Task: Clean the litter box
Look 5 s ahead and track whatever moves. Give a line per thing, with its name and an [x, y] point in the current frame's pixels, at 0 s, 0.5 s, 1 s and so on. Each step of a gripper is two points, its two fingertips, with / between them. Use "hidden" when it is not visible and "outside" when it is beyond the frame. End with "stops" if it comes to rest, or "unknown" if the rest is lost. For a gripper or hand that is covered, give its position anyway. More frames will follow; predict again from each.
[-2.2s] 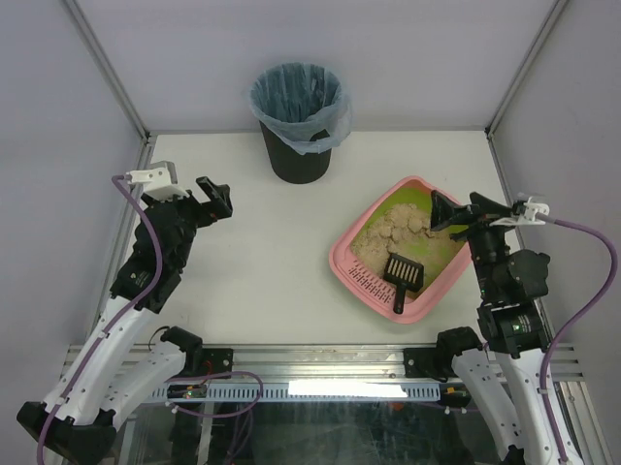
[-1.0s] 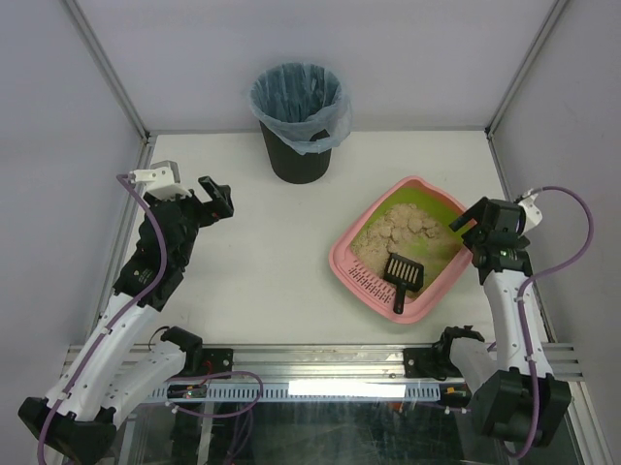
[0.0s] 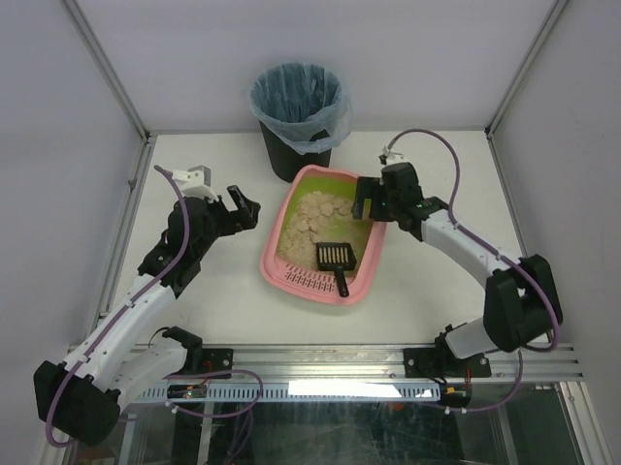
pink and green litter box: [324, 234] [298, 229] [298, 229] [298, 229] [298, 229] [298, 229] [298, 229] [307, 228] [322, 221] [331, 216] [330, 216]
black bin with blue liner: [300, 121] [300, 121] [300, 121] [300, 121] [299, 120] [311, 116] [356, 119] [383, 136] [390, 137] [394, 133] [394, 133]
black slotted scoop: [337, 264] [315, 251] [314, 251] [314, 251] [314, 251] [314, 251] [314, 251] [325, 248] [343, 239] [352, 232] [352, 232]
small beige clump: [327, 208] [296, 202] [296, 201] [296, 201] [296, 201] [296, 201] [296, 201] [302, 199] [310, 194] [313, 191] [313, 191]
round beige clump: [312, 224] [285, 220] [284, 220] [284, 220] [284, 220] [284, 220] [284, 220] [291, 219] [301, 217] stops
round beige clump: [312, 210] [284, 205] [283, 205] [283, 205] [283, 205] [283, 205] [283, 205] [288, 205] [297, 203] [302, 201] [302, 201]
robot's left gripper: [226, 210]/[258, 204] [241, 225]/[270, 220] [242, 222]/[271, 216] [243, 222]/[271, 217] [244, 223]/[272, 218] [245, 223]/[272, 219] [245, 226]/[272, 221] [249, 231]/[278, 228] [278, 234]/[306, 233] [276, 225]/[305, 223] [262, 219]/[293, 215]
robot's right gripper: [353, 210]/[383, 211] [313, 189]/[339, 188] [337, 151]/[366, 151] [338, 83]/[362, 93] [334, 99]/[349, 106] [348, 96]/[348, 96] [403, 97]/[403, 97] [417, 118]/[429, 124] [444, 100]/[479, 114] [417, 190]/[442, 202] [377, 239]/[393, 252]

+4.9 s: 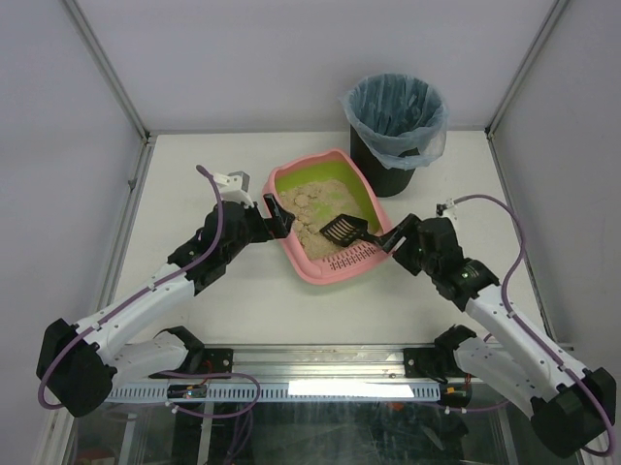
black slotted scoop: [352, 232] [352, 231] [351, 227] [348, 220] [346, 214] [339, 189] [340, 187] [342, 202] [343, 202] [341, 194] [332, 182]
robot's left gripper: [262, 218]/[293, 215] [260, 220]/[292, 216] [260, 219]/[291, 215] [258, 219]/[289, 215] [257, 219]/[288, 215] [243, 219]/[276, 214] stops
robot's right gripper: [378, 240]/[394, 253] [378, 232]/[384, 239] [375, 226]/[379, 229] [371, 210]/[376, 215] [370, 203]/[372, 205] [353, 172]/[356, 173] [342, 163]/[344, 162] [337, 177]/[340, 176] [338, 180]/[339, 180] [339, 172]/[341, 171] [327, 159]/[329, 158]

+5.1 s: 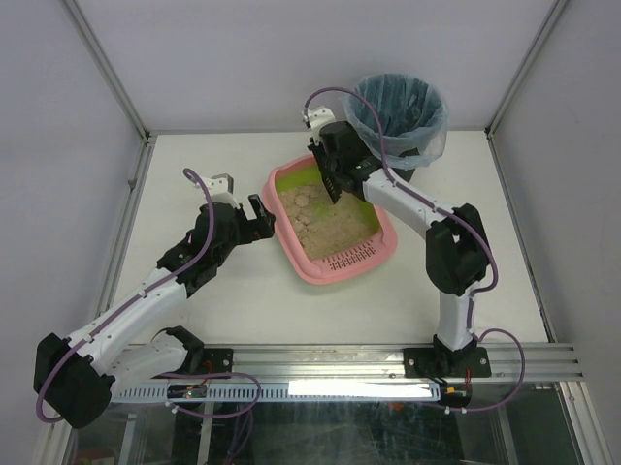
black slotted scoop: [330, 178] [323, 179] [322, 183] [323, 192] [327, 205] [338, 212] [346, 211] [347, 208] [350, 204] stops
small beige clump: [313, 191] [312, 191] [308, 193] [306, 197] [310, 205] [320, 210] [330, 205] [334, 200] [337, 195] stops
round beige clump: [306, 217] [306, 217] [305, 217] [302, 217] [305, 220] [314, 223] [323, 220] [328, 213] [333, 208] stops
robot's left gripper: [240, 222]/[273, 216] [239, 221]/[272, 215] [240, 222]/[273, 216] [242, 223]/[274, 217] [243, 224]/[275, 218] [243, 224]/[276, 218] [246, 225]/[278, 220] [247, 219]/[279, 214] [248, 216]/[280, 210] [256, 205]/[287, 199] [261, 201]/[291, 195]
robot's right gripper: [324, 158]/[325, 157] [313, 161]/[314, 160] [320, 163]/[322, 163] [326, 171]/[327, 171] [336, 191]/[338, 191] [354, 201]/[356, 202] [373, 200]/[374, 201] [385, 196]/[386, 197] stops

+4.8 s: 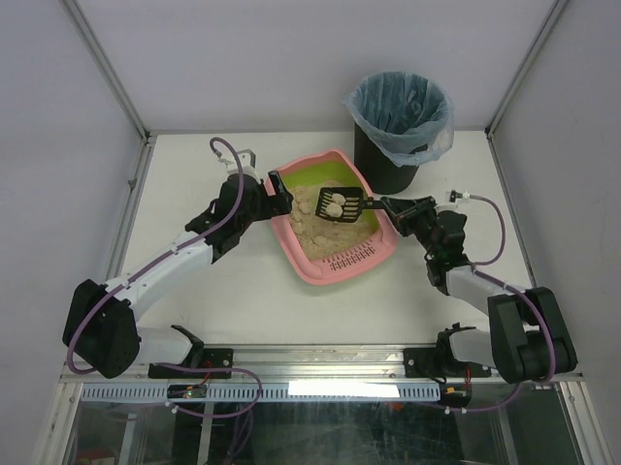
black slotted scoop: [350, 204] [349, 202] [349, 203] [352, 201] [353, 201] [353, 203] [349, 196] [345, 188] [351, 167] [389, 105] [418, 94]
small beige clump: [338, 199] [341, 194] [338, 193] [341, 191] [341, 192] [340, 194] [336, 187] [333, 180] [338, 158] [378, 92] [406, 87]
round beige clump: [334, 210] [334, 203] [334, 204] [340, 201] [339, 203] [339, 205] [335, 200] [331, 195] [336, 175] [374, 110] [400, 104]
robot's left gripper: [261, 201]/[291, 195] [264, 199]/[292, 194] [267, 201]/[294, 195] [271, 209]/[297, 204] [272, 210]/[287, 208] [264, 199]/[277, 198] [253, 194]/[284, 190] [232, 178]/[266, 172] [231, 189]/[265, 184] stops
robot's right gripper: [381, 199]/[382, 200] [383, 198]/[383, 199] [384, 197]/[384, 198] [386, 196]/[386, 197] [388, 194]/[389, 195] [388, 196]/[388, 197] [384, 192]/[384, 194] [379, 186]/[379, 188] [382, 162]/[383, 164] [429, 102]/[429, 104] [444, 93]/[445, 93]

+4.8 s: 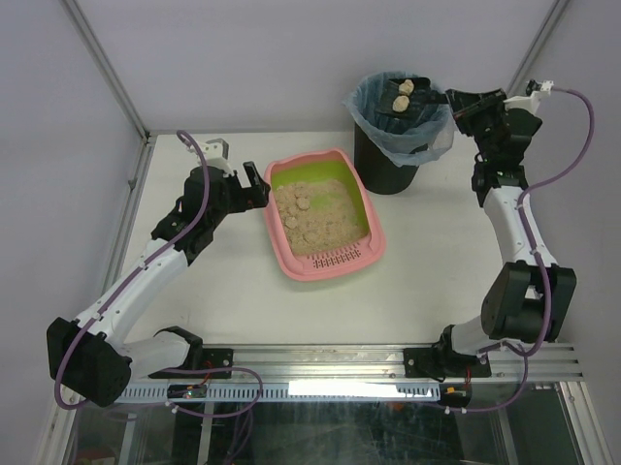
black slotted scoop: [415, 98] [423, 85] [411, 81] [353, 111] [339, 171] [333, 194] [330, 194] [328, 196] [324, 198] [318, 199] [325, 204]
robot's right gripper: [449, 92]/[450, 94] [438, 88]/[440, 88] [455, 57]/[457, 57] [364, 106]/[366, 105] [334, 166]/[336, 166] [339, 172]/[341, 172] [339, 174]/[341, 175] [343, 180]/[345, 181] [342, 188]/[343, 189] [336, 188]/[338, 189] [343, 195]/[344, 196]

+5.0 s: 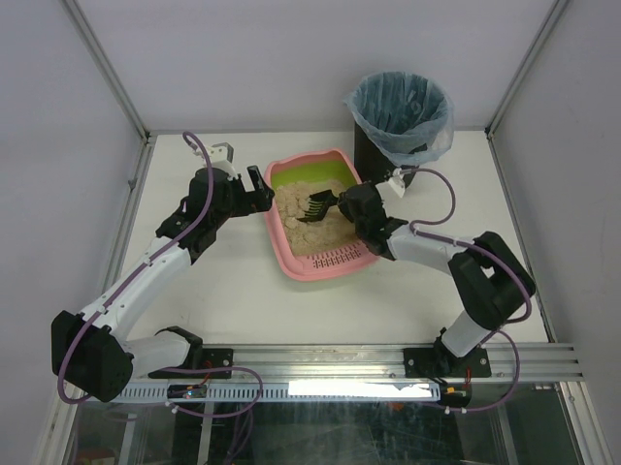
black slotted scoop: [325, 204] [339, 200] [346, 201] [345, 196] [350, 193] [349, 193] [348, 194] [340, 194] [347, 184] [360, 141] [406, 104]
round beige clump: [303, 204] [317, 197] [323, 200] [331, 195] [339, 190] [340, 191] [337, 192] [326, 194] [333, 188] [344, 146] [390, 106]
robot's right gripper: [343, 195]/[344, 196] [365, 193]/[366, 194] [378, 195]/[378, 196] [381, 190]/[381, 191] [384, 189]/[384, 190] [377, 189]/[377, 190] [380, 187]/[381, 188] [377, 187]/[378, 188] [383, 182]/[383, 183] [391, 142]/[391, 143] [445, 103]/[445, 105]

